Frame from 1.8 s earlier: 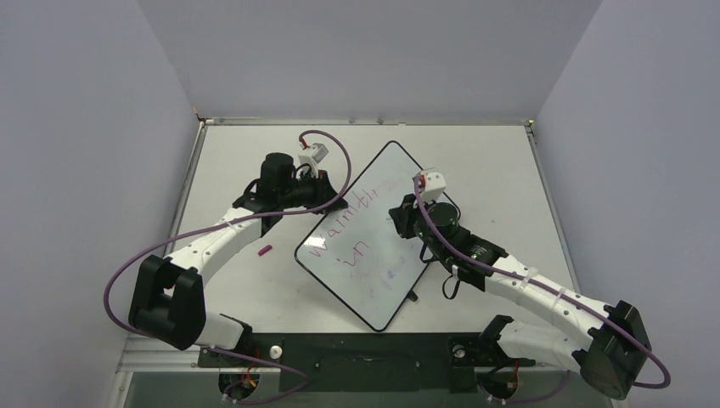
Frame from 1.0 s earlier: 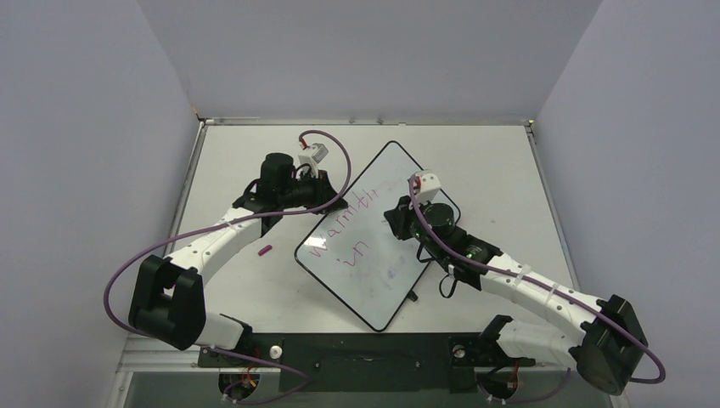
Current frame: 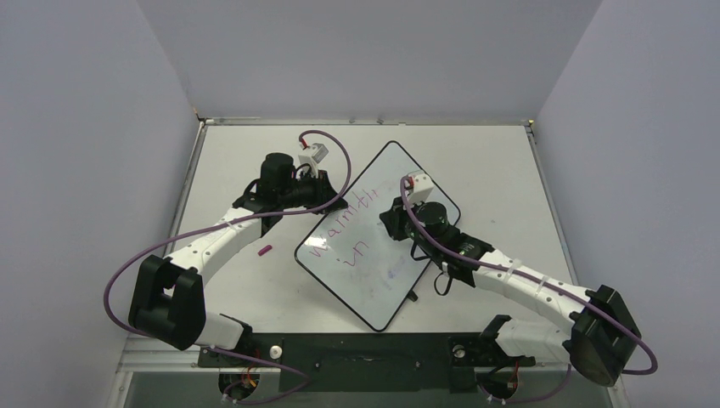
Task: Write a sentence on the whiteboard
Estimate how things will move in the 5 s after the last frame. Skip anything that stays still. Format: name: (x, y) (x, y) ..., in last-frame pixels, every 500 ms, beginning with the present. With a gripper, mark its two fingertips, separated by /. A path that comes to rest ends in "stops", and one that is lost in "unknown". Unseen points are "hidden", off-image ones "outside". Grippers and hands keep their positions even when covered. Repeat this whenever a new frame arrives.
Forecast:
marker pen: (385, 219) (382, 214) (381, 214) (380, 213) (381, 213) (386, 216) (388, 208) (385, 201) (388, 205) (392, 215) (387, 220)
robot's right gripper: (382, 214)/(385, 213) (379, 209)/(382, 208) (378, 210)/(381, 209) (377, 209)/(379, 208) (378, 209)/(381, 208) (384, 212)/(387, 211) (385, 203)/(388, 203) (382, 196)/(384, 196) (384, 201)/(386, 200) (390, 211)/(393, 211) (384, 219)/(386, 219)

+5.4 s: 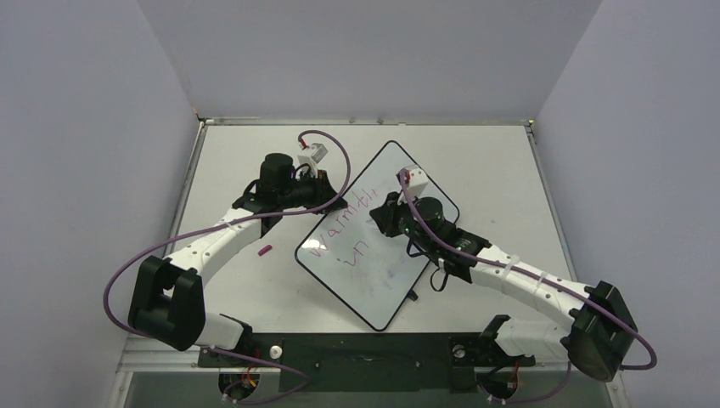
marker pen: (375, 215) (386, 208) (394, 203) (392, 203) (394, 206) (397, 207) (395, 200) (389, 201) (396, 196) stops
robot's right gripper: (372, 211)/(375, 211) (381, 200)/(384, 199) (393, 197)/(396, 197) (389, 199)/(391, 199) (390, 201)/(392, 201) (395, 202)/(397, 202) (391, 195)/(394, 195) (386, 197)/(389, 196) (393, 191)/(396, 191) stops

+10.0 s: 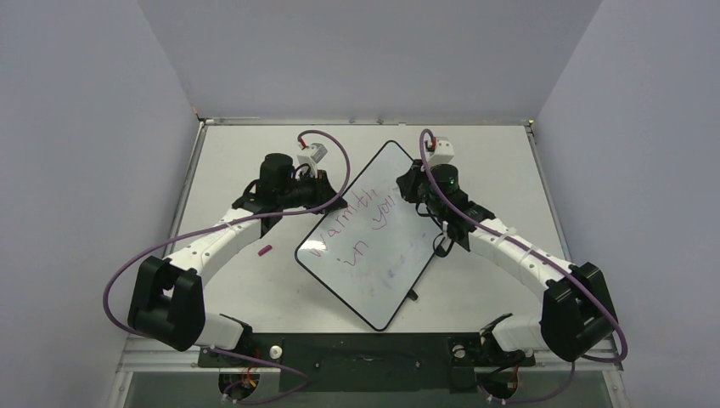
marker pen: (402, 184) (400, 185) (403, 189) (405, 192) (406, 193) (404, 190) (402, 185) (402, 181) (407, 185) (407, 205) (385, 241)
robot's right gripper: (399, 179)/(402, 179) (397, 180)/(400, 180) (399, 184)/(402, 184) (402, 190)/(405, 190) (402, 190)/(405, 190) (401, 187)/(403, 187) (399, 182)/(401, 182) (400, 177)/(402, 177) (406, 175)/(408, 175) (400, 207)/(403, 206) (377, 250)/(379, 249)

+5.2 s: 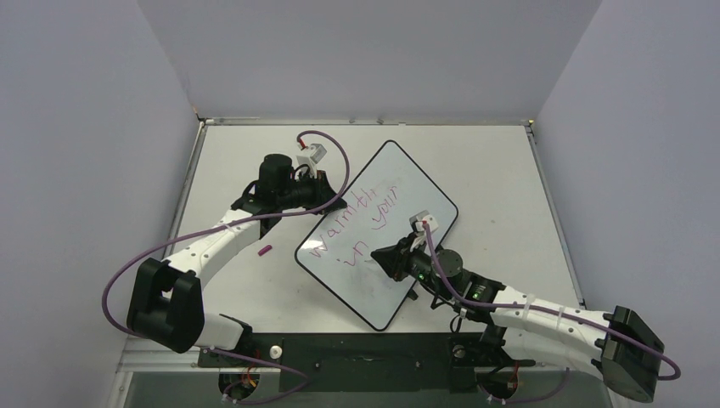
robot's right gripper: (373, 252)/(375, 251) (374, 254)/(376, 253) (369, 254)/(372, 253) (371, 261)/(373, 259) (379, 257)/(381, 256) (381, 257)/(383, 256) (381, 257)/(383, 256) (380, 261)/(383, 260) (367, 268)/(369, 266) (375, 249)/(377, 248) (383, 246)/(386, 245)

